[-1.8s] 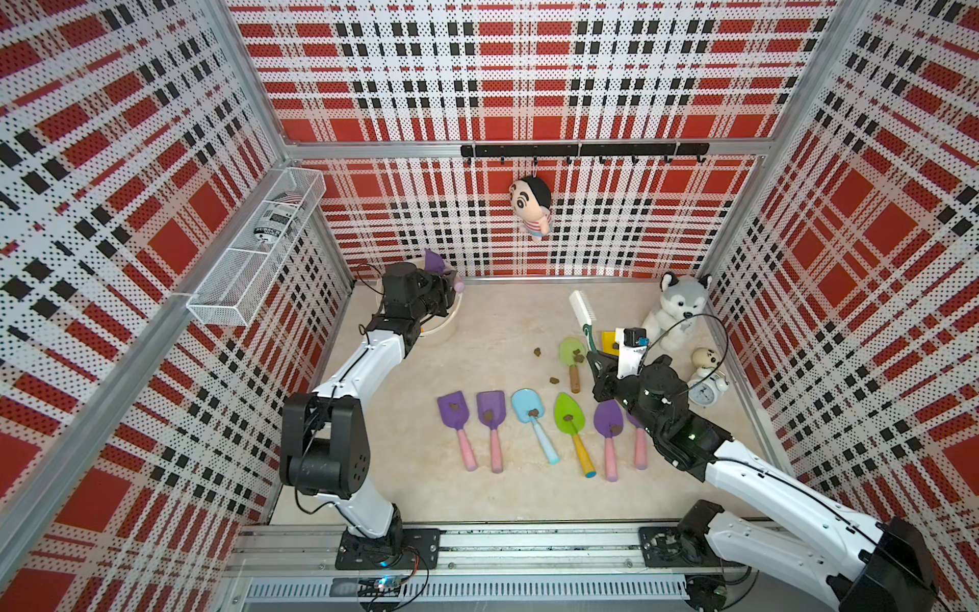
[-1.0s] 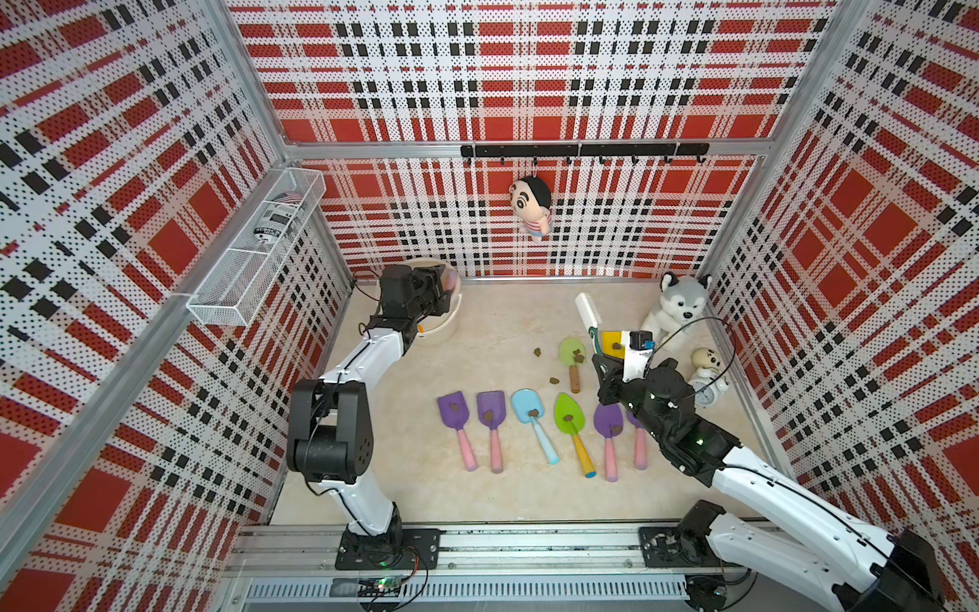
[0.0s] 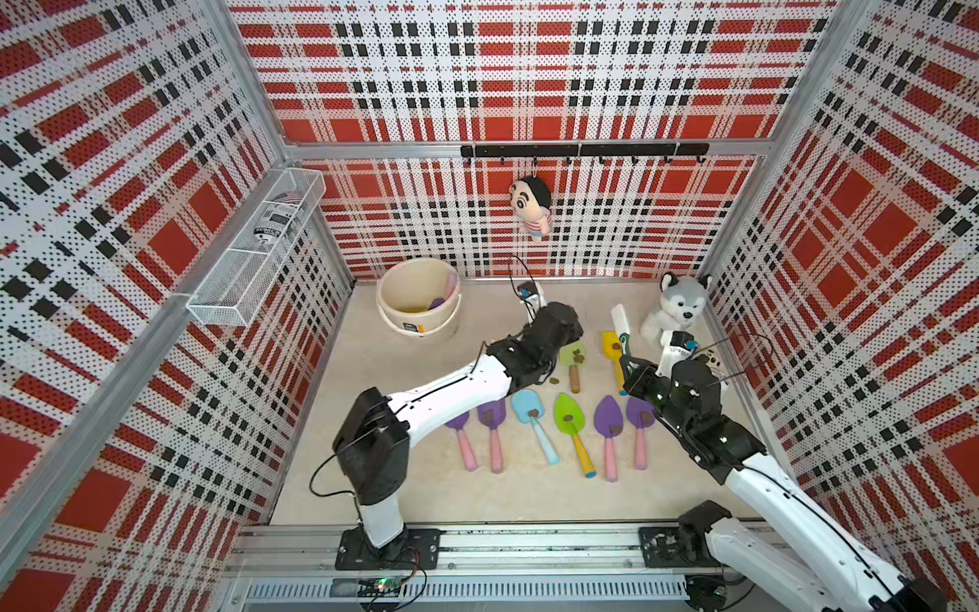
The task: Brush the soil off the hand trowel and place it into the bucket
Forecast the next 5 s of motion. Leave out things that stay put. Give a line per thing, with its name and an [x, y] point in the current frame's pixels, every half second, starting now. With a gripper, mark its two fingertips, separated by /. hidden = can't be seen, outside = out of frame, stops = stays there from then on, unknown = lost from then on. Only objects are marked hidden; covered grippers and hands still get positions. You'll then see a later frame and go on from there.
white brush with green handle: [624, 340] [639, 352] [639, 355] [639, 355] [636, 354] [601, 350] [560, 355] [558, 363] [569, 356] [564, 359] [585, 349]
light green trowel with wooden handle: [572, 363] [572, 363] [572, 363] [572, 360] [564, 347] [529, 328] [520, 353] stops
robot's left gripper: [549, 320]/[573, 310] [570, 360]/[594, 356] [568, 382]/[590, 381] [574, 382]/[583, 381] [563, 355]/[572, 355] [509, 350]/[518, 350] [509, 374]/[518, 378] [508, 373]/[517, 377] [510, 369]/[518, 372] [514, 369]/[523, 373] [509, 363]/[517, 366]
robot's right gripper: [622, 358]/[626, 360] [639, 373]/[643, 374] [639, 375]/[643, 376] [640, 375]/[644, 376] [638, 374]/[642, 375] [610, 370]/[613, 371] [564, 378]/[566, 378] [564, 379]/[566, 380] [579, 373]/[582, 373] [565, 380]/[567, 381] [596, 367]/[598, 367]

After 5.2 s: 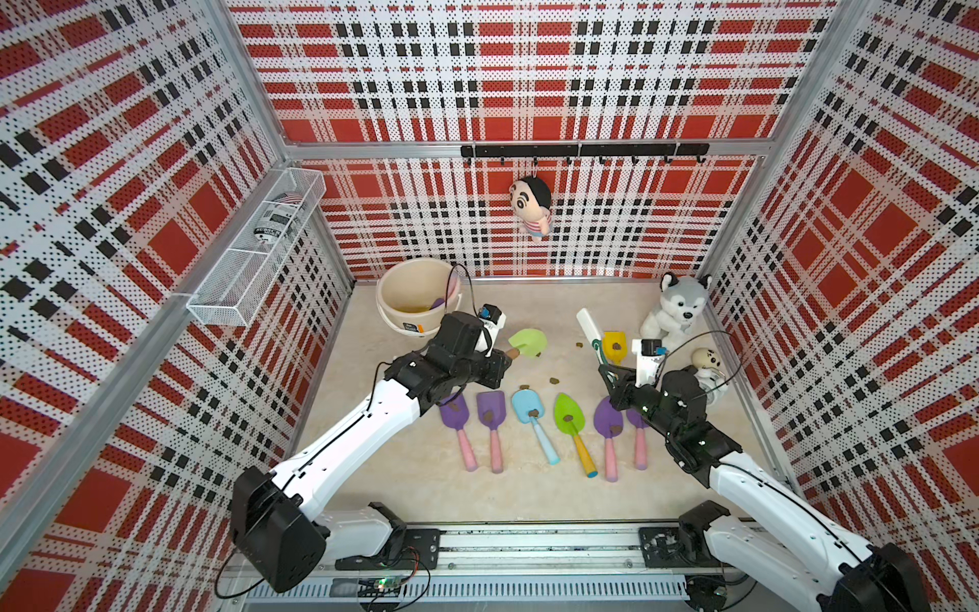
white brush with green handle: [597, 341] [540, 366] [544, 361] [561, 350] [528, 366] [529, 358] [548, 345] [562, 331] [564, 336] [571, 340] [575, 341]
light green trowel with wooden handle: [517, 349] [516, 334] [510, 337] [505, 337] [502, 337] [502, 334] [495, 325] [455, 291] [409, 269] [421, 292] [425, 300]
robot's left gripper: [501, 359]/[510, 362] [498, 346]/[507, 348] [492, 351]/[501, 353] [485, 349]/[494, 351] [484, 349]/[493, 351] [483, 350]/[492, 353] [482, 349]/[492, 351] [440, 309]/[449, 305] [408, 284]/[411, 275] [424, 303]/[427, 294] [429, 306]/[434, 284]
robot's right gripper: [600, 368]/[604, 367] [553, 387]/[556, 382] [553, 378]/[556, 374] [576, 378]/[579, 374] [549, 389]/[551, 384] [546, 378]/[547, 374] [567, 365]/[568, 361] [569, 359]/[574, 356] [566, 366]/[571, 364] [573, 370]/[578, 368] [578, 371]/[583, 369]

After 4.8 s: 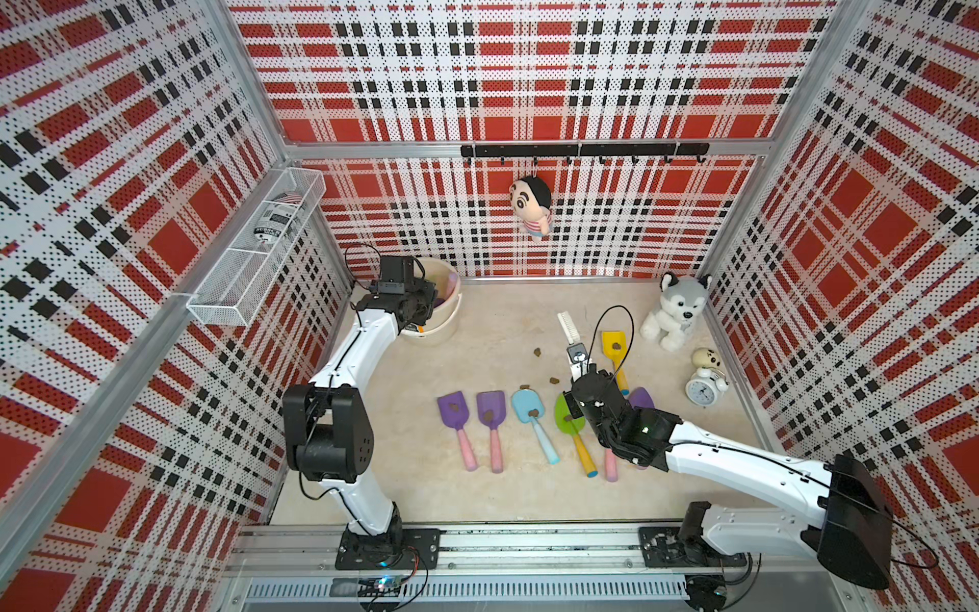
white brush with green handle: [574, 341] [577, 340] [576, 338] [575, 337] [575, 337] [575, 337] [575, 337] [570, 343] [543, 361] stops
purple square trowel with pink handle: [459, 428] [459, 428] [459, 428] [459, 428] [459, 428] [459, 428] [451, 424] [458, 371] [496, 350] [514, 356] [510, 362]
robot's left gripper: [431, 301]/[433, 292] [425, 299]/[435, 272] [445, 325]/[469, 305] [457, 424]/[481, 407] [456, 453]/[475, 440] [457, 453]/[472, 445] [453, 448]/[462, 444] [454, 394]/[464, 391] [494, 372]/[503, 374] [495, 381]/[504, 384] [491, 384]/[500, 388]
robot's right gripper: [575, 371]/[580, 369] [578, 370]/[584, 368] [577, 368]/[583, 366] [576, 368]/[581, 366] [576, 369]/[581, 367] [575, 369]/[581, 367] [575, 369]/[581, 367] [574, 368]/[579, 367] [551, 383]/[553, 381] [540, 389]/[543, 388] [553, 379]/[556, 379]

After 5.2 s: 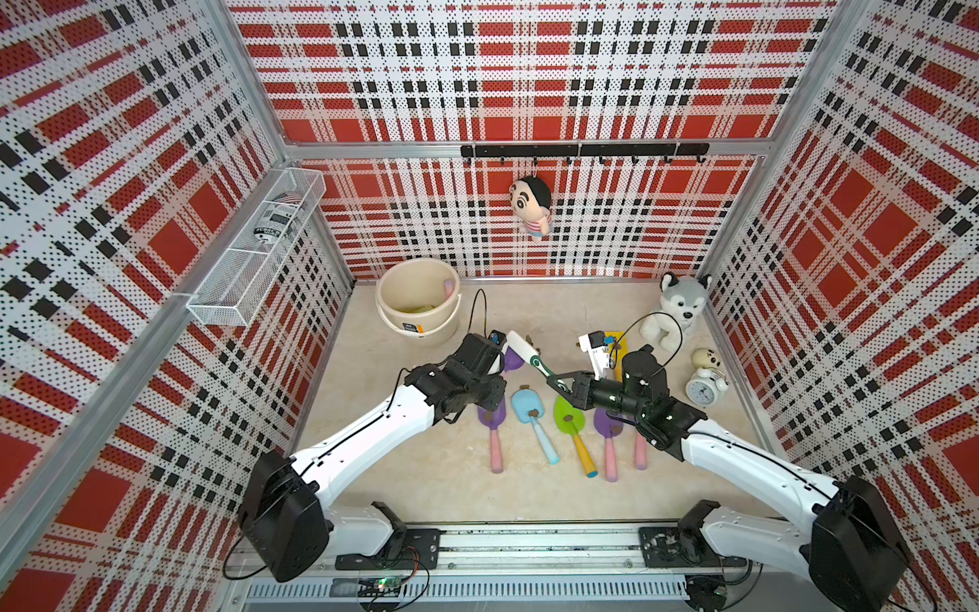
white brush with green handle: [537, 360] [535, 366] [542, 361] [547, 361] [571, 345] [541, 373] [548, 364] [544, 374] [546, 366] [552, 352] [544, 359]
robot's right gripper: [548, 380]/[551, 380] [544, 385]/[547, 385] [561, 378]/[563, 378] [554, 384]/[556, 384] [589, 363]/[593, 362] [549, 397]/[552, 392] [562, 378]/[564, 374] [568, 391]/[570, 387] [541, 390]/[541, 386] [563, 374]/[564, 370] [569, 361]/[573, 357]

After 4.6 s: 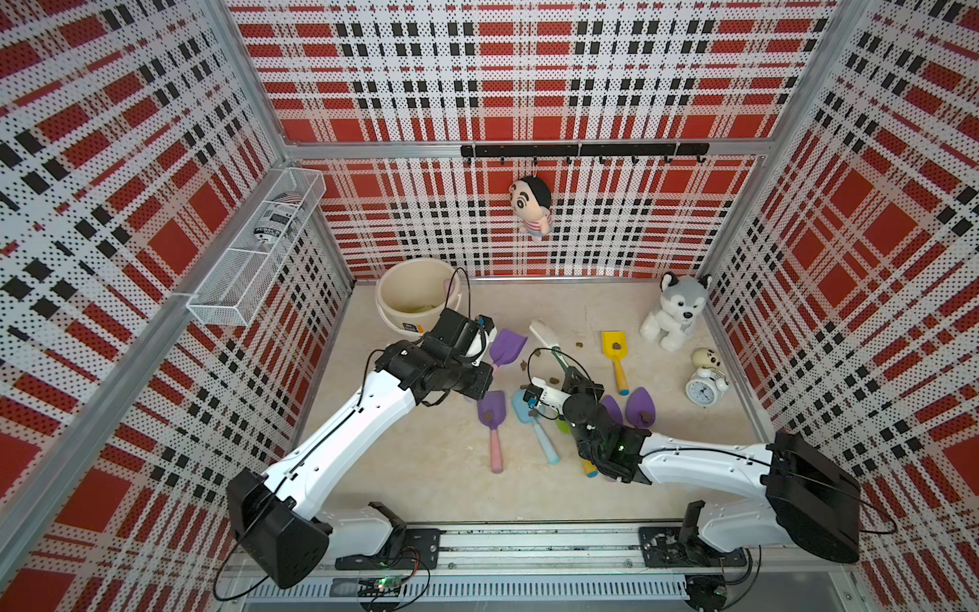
white brush with green handle: [554, 349] [541, 361] [541, 363] [565, 347] [583, 343] [584, 350] [584, 352] [586, 353] stops
purple square trowel with pink handle: [499, 356] [508, 354] [513, 354] [505, 350] [469, 319] [425, 288] [430, 289] [430, 303] hidden [430, 304] [430, 304]
robot's left gripper: [482, 378]/[491, 381] [489, 376]/[498, 380] [495, 374]/[504, 378] [492, 373]/[501, 377] [442, 304]/[450, 300] [426, 293]/[428, 284] [439, 295]/[439, 285] [429, 275]/[438, 248] [480, 309]/[508, 297] [492, 420]/[517, 413] [490, 456]/[512, 450]
robot's right gripper: [569, 373]/[571, 369] [565, 362]/[568, 359] [553, 380]/[556, 378] [579, 367]/[582, 367] [591, 371]/[594, 371] [591, 373]/[593, 373] [592, 373]/[594, 373] [593, 374]/[596, 375] stops

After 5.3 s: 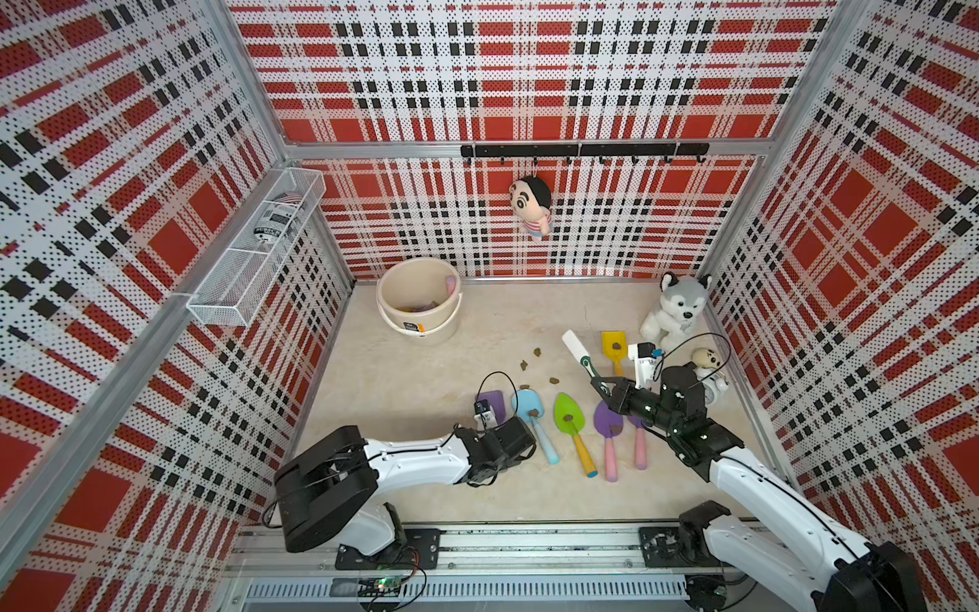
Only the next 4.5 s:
white brush with green handle: [586, 361] [584, 361] [569, 363] [539, 374] [534, 376] [542, 362] [535, 375] [549, 363] [558, 360] [536, 378]
purple square trowel with pink handle: [493, 428] [493, 428] [494, 383] [500, 360] [507, 364] [508, 373] [509, 372] [509, 372] [502, 348] [504, 350]
robot's left gripper: [494, 454]/[510, 449] [490, 454]/[500, 452] [482, 414]/[492, 413] [483, 391]/[493, 394] [488, 395]/[498, 399] [489, 401]/[499, 405] [490, 402]/[500, 406] [491, 401]/[501, 404] [483, 383]/[493, 386] [491, 373]/[501, 376]
robot's right gripper: [593, 381]/[596, 381] [592, 382]/[595, 382] [585, 384]/[587, 384] [555, 395]/[557, 394] [547, 395]/[549, 395] [555, 384]/[557, 384] [543, 396]/[544, 395] [556, 384]/[559, 383] [584, 374]/[588, 372] [551, 411]/[553, 406]

